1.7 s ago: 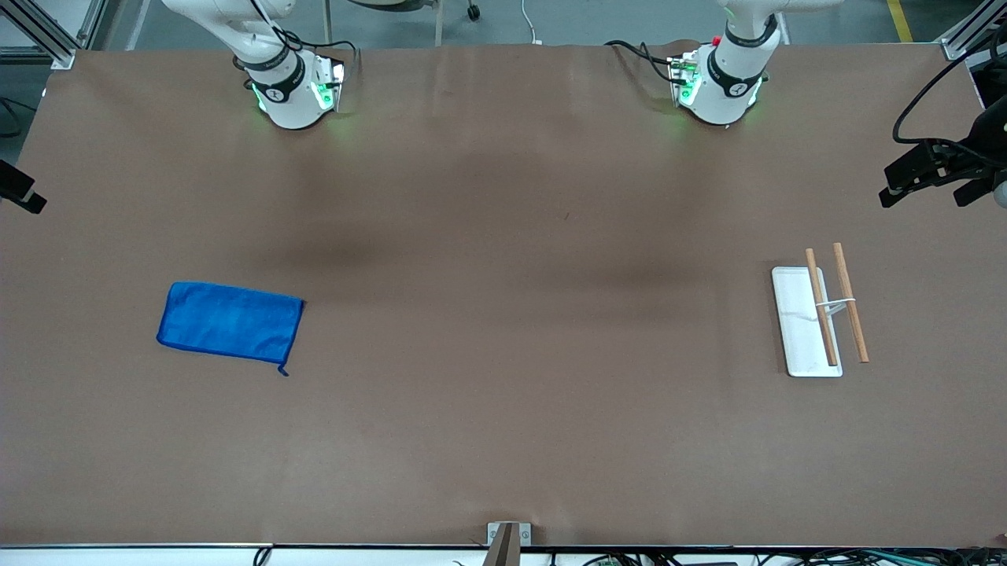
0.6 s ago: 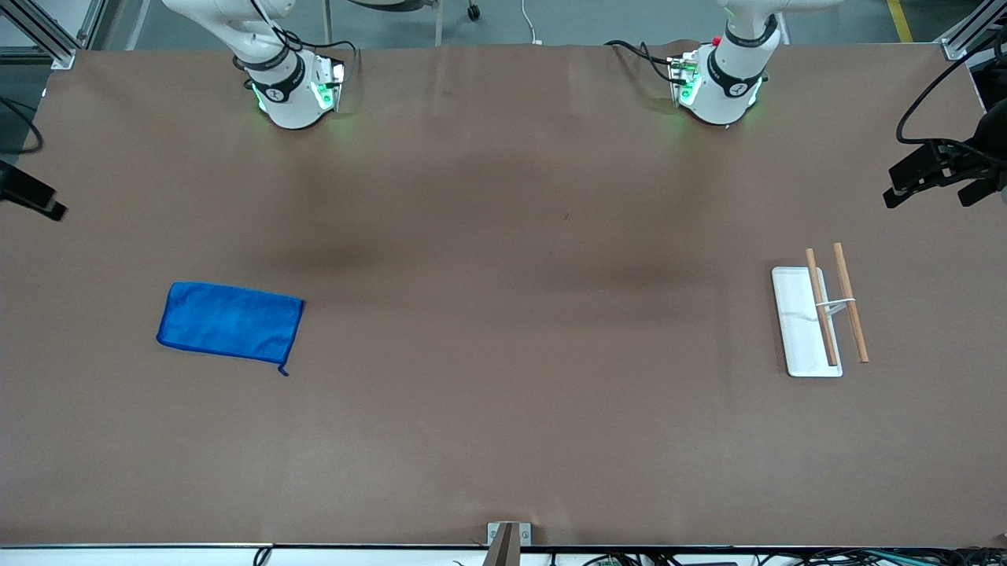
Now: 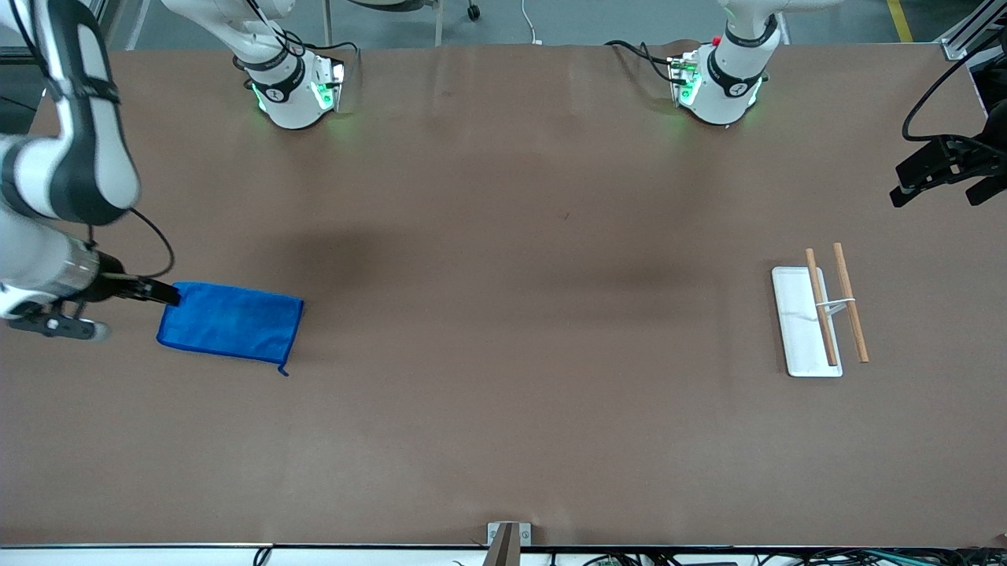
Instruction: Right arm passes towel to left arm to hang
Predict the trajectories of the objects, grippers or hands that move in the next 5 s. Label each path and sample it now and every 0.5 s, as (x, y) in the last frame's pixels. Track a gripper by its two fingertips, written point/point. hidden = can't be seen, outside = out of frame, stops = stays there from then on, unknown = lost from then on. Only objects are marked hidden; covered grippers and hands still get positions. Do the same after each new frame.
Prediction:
blue towel: (230, 322) (230, 322) (230, 322) (230, 322) (233, 323) (232, 326) (227, 332) (297, 340) (402, 323) (506, 287) (561, 259)
robot's left gripper: (896, 201)/(966, 200) (894, 201)/(963, 200) (894, 201)/(964, 200) (894, 201)/(964, 200) (891, 201)/(961, 200) (887, 197)/(958, 197) (887, 196)/(958, 196) (849, 186)/(913, 193) (759, 169)/(799, 191) (688, 160)/(703, 185) (659, 174)/(656, 192)
robot's right gripper: (128, 293)/(175, 300) (172, 311)/(213, 316) (187, 311)/(226, 315) (204, 310)/(238, 313) (218, 309)/(223, 310) (210, 315)/(212, 315) (207, 315)/(210, 315) (287, 328)/(289, 327) (393, 309)/(395, 309) (513, 273)/(515, 272) (557, 244)/(558, 243)

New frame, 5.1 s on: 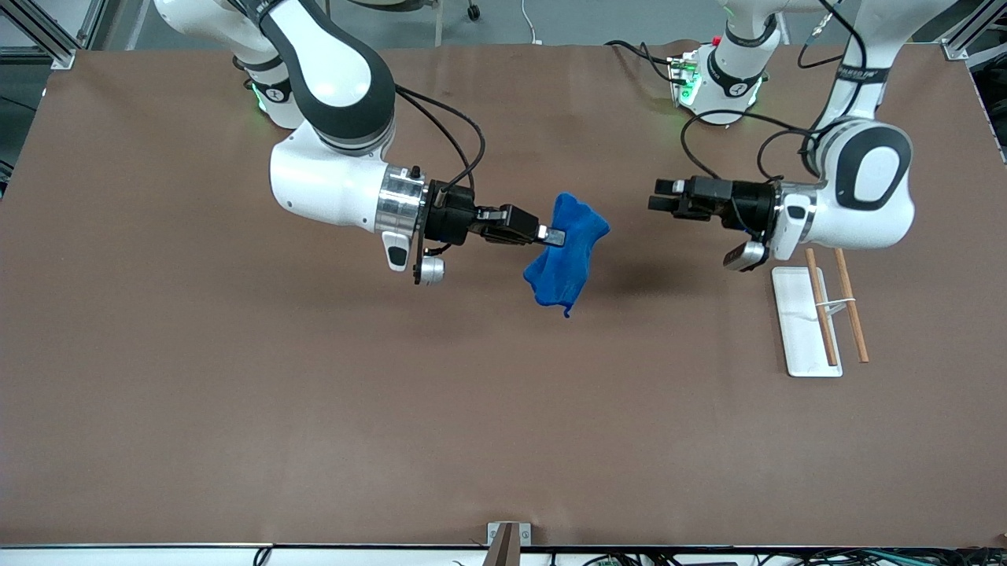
blue towel: (566, 255) (569, 249) (571, 245) (572, 244) (577, 244) (600, 258) (642, 285) (710, 302) (811, 303) (852, 304) (849, 304)
robot's left gripper: (656, 186)/(649, 201) (647, 212)/(632, 220) (605, 227)/(594, 231) (591, 238)/(580, 238) (598, 254)/(587, 255) (596, 255)/(596, 255) (629, 267)/(629, 267) (715, 288)/(716, 289) (814, 294)/(815, 294) (886, 296)/(887, 296) (865, 302)/(866, 302)
robot's right gripper: (563, 239)/(564, 239) (568, 234)/(569, 234) (571, 232)/(572, 231) (573, 229)/(574, 228) (573, 229)/(574, 228) (573, 229)/(574, 228) (565, 236)/(571, 233) (443, 297)/(471, 288) (287, 339)/(326, 337) (171, 322)/(221, 327) (83, 255)/(137, 266)

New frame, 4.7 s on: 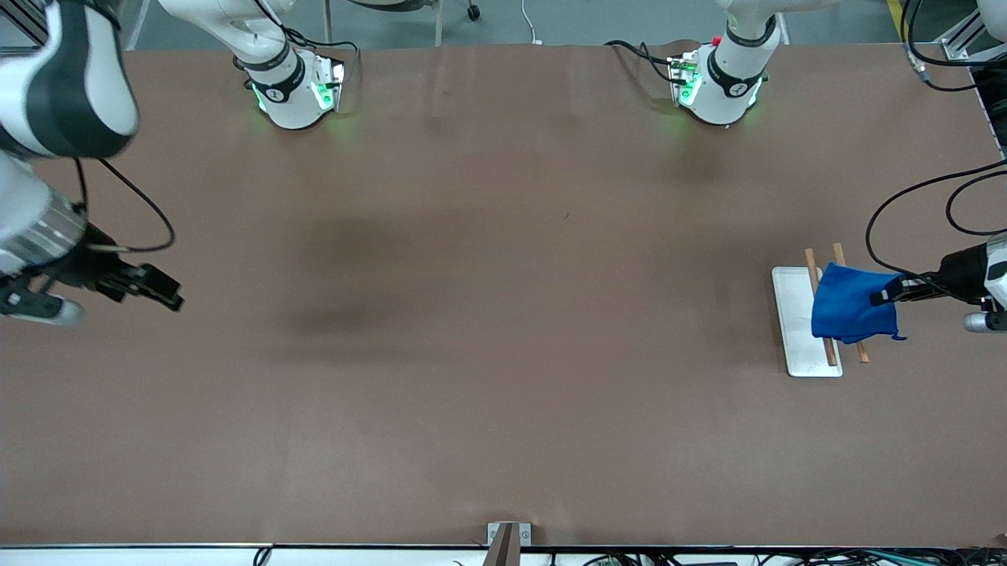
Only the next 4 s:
robot's left gripper: (873, 301)/(874, 301) (856, 299)/(860, 299) (872, 292)/(898, 292) (910, 286)/(952, 288) (865, 264)/(921, 263) (879, 237)/(941, 238) (889, 210)/(957, 210) (875, 207)/(943, 206) (855, 203)/(923, 205)
robot's right gripper: (125, 296)/(176, 305) (54, 220)/(110, 232) (3, 180)/(65, 194) stops

